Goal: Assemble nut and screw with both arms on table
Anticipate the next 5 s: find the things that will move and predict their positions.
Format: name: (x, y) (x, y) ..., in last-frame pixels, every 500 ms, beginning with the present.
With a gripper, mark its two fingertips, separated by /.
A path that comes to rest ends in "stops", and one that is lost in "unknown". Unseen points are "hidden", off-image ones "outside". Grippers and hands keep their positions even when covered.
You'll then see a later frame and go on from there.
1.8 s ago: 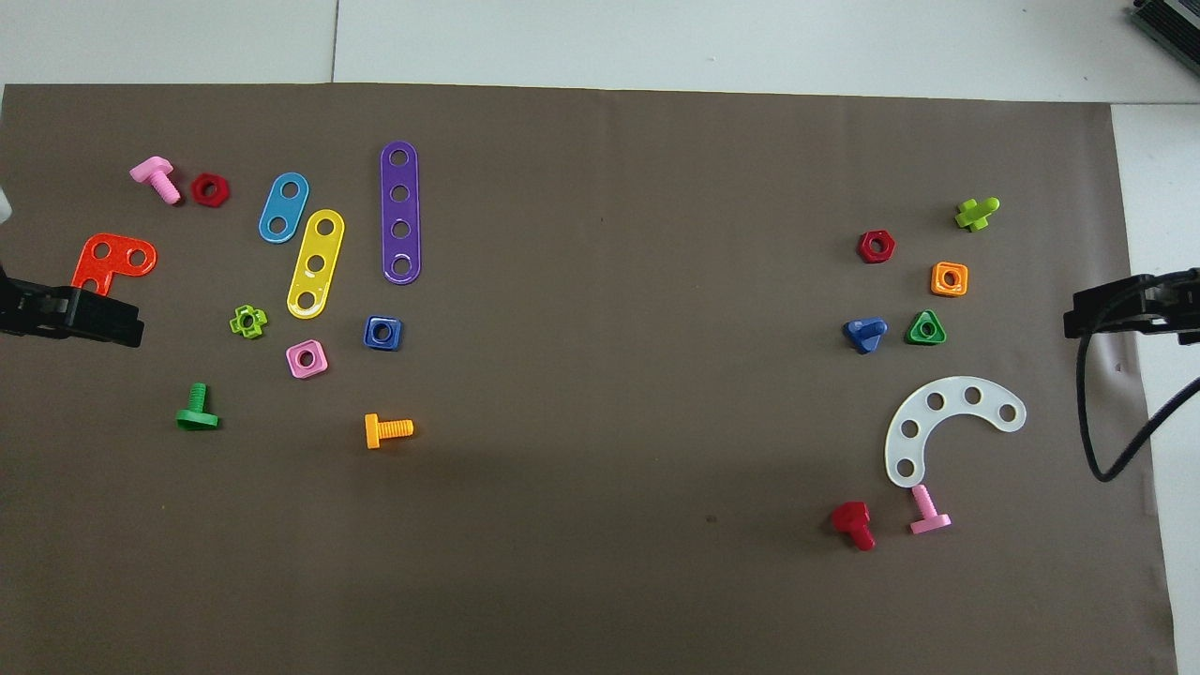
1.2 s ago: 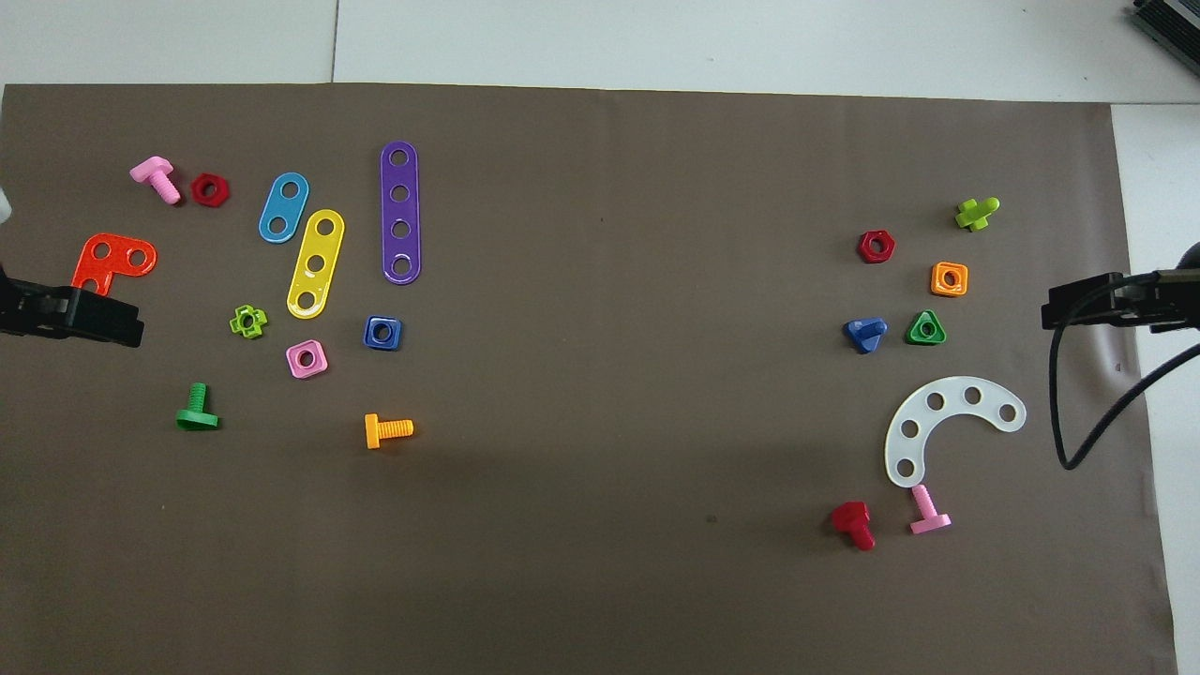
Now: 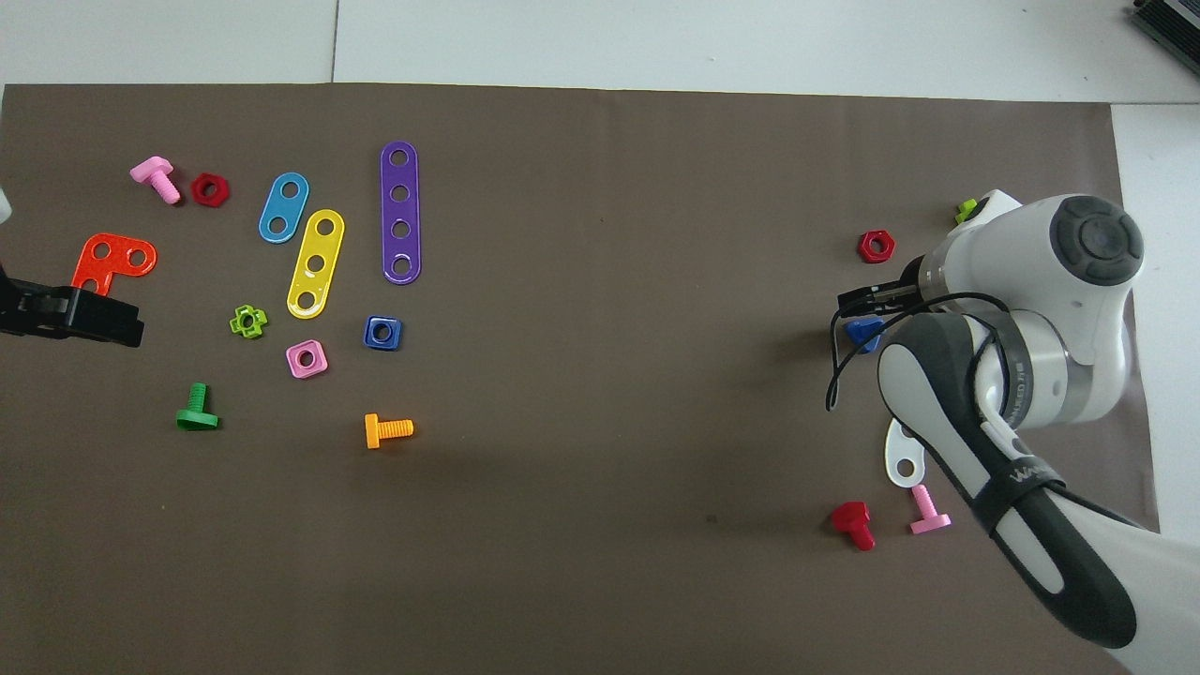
blue triangular-head screw: (864, 334) (864, 334) (864, 334) (864, 334) (871, 321) (878, 307) (883, 292) (805, 280) (654, 313) (611, 332) hidden
robot's right gripper: (914, 306)/(848, 317) (906, 316)/(846, 326) (899, 319)/(849, 328) (892, 320)/(852, 327) (877, 322)/(865, 325) (879, 319)/(866, 321) (899, 278)/(884, 280) (806, 263)/(789, 263) (661, 296)/(646, 295) (606, 327)/(591, 326) (618, 346)/(605, 345)

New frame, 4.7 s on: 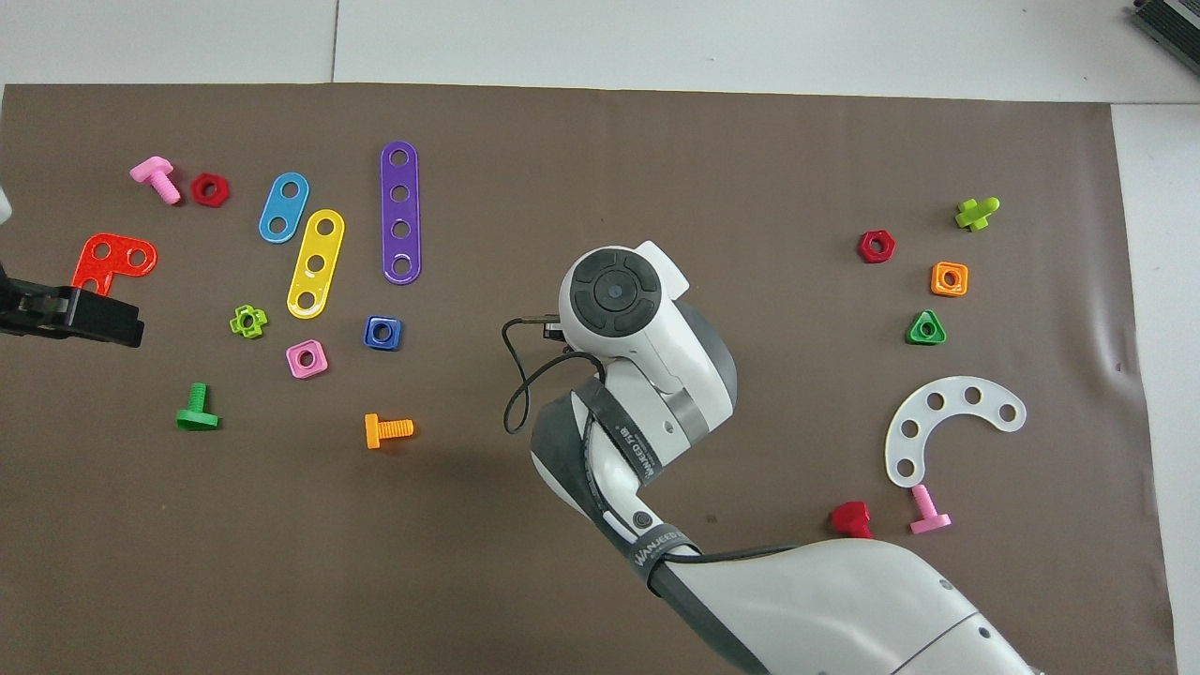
robot's left gripper: (126, 330)/(17, 321) (126, 330)/(17, 321) (126, 332)/(18, 323) (128, 320)/(19, 311) (195, 295)/(96, 286) (314, 306)/(233, 299) (368, 312)/(295, 307) (404, 312)/(338, 307) (409, 322)/(350, 318) (396, 323)/(365, 322) (392, 302)/(360, 302)
robot's right gripper: (609, 335)/(595, 334) (618, 345)/(604, 345) (623, 349)/(603, 347) (650, 336)/(582, 327) (748, 286)/(673, 270) (949, 262)/(862, 247) (1162, 294)/(1056, 277) (1186, 319)/(1078, 300) (1170, 320)/(1061, 304) stops

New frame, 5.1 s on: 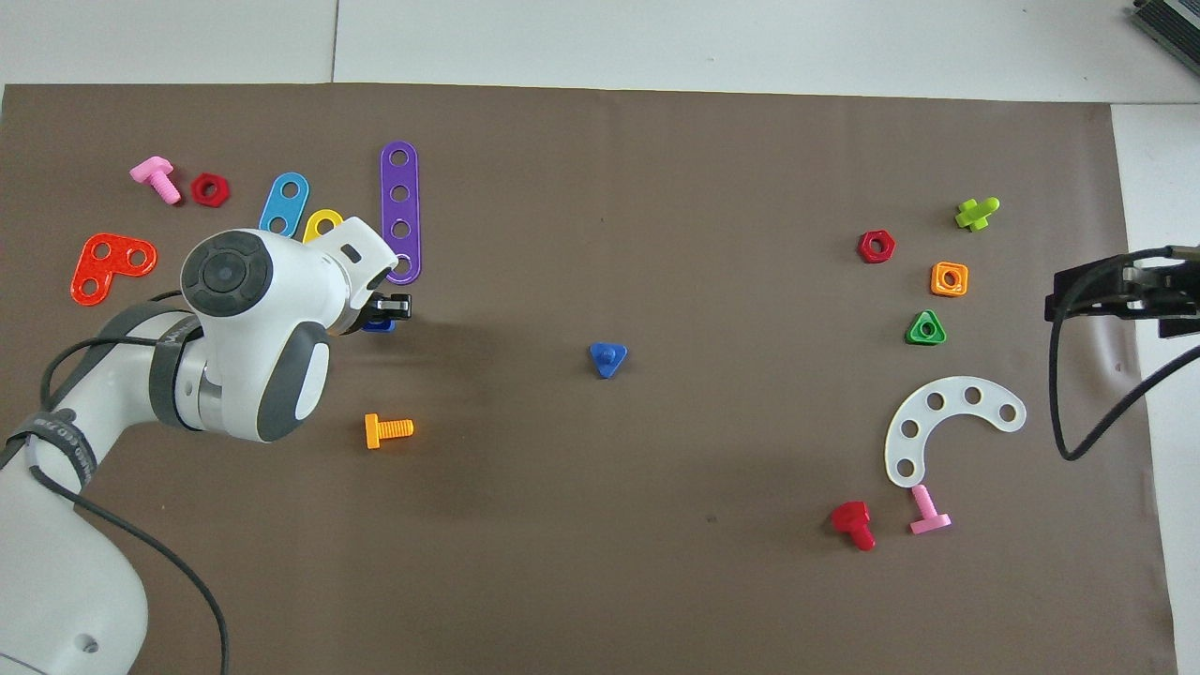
blue square nut: (379, 317) (454, 301) (519, 315) hidden hidden hidden hidden hidden hidden hidden (609, 354)
robot's left gripper: (391, 296)/(358, 296) (463, 280)/(427, 284) (559, 303)/(525, 308) (611, 336)/(577, 339) (620, 333)/(587, 336) (625, 337)/(592, 339) (625, 339)/(592, 342) (626, 338)/(593, 341) (624, 342)/(591, 344) (641, 338)/(573, 343) (585, 315)/(512, 320)

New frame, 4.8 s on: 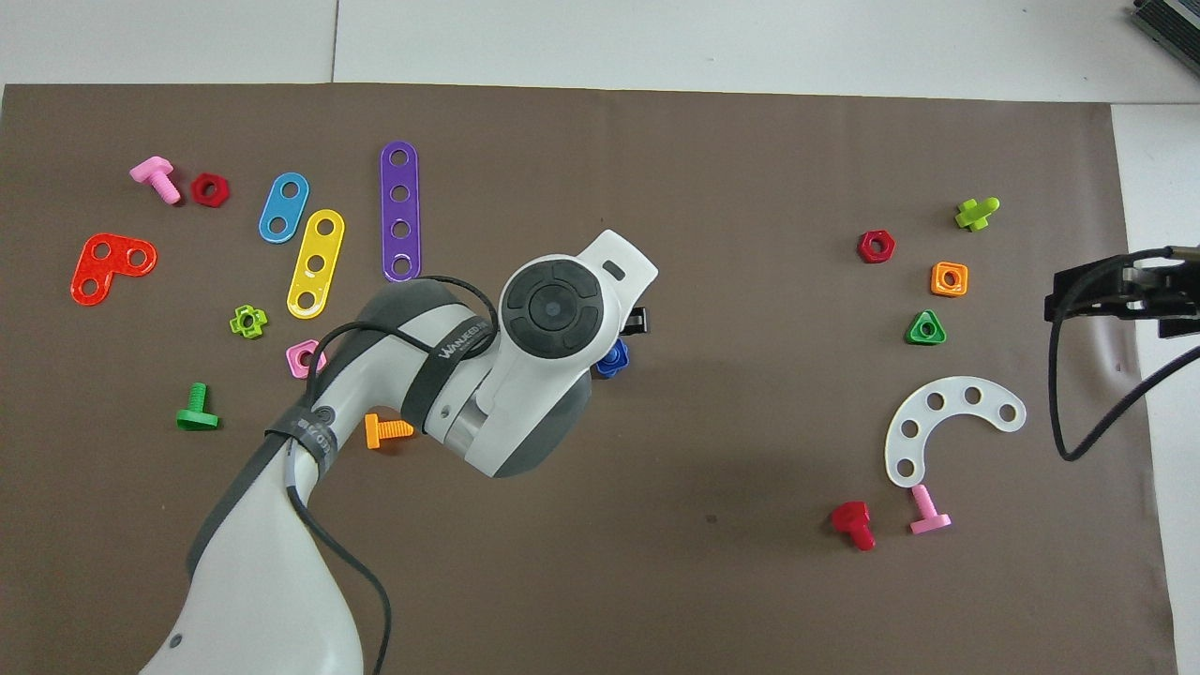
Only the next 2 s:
robot's left gripper: (623, 320)/(553, 326) (476, 306)/(397, 309) (281, 291)/(191, 283) (137, 276)/(30, 270) (91, 282)/outside

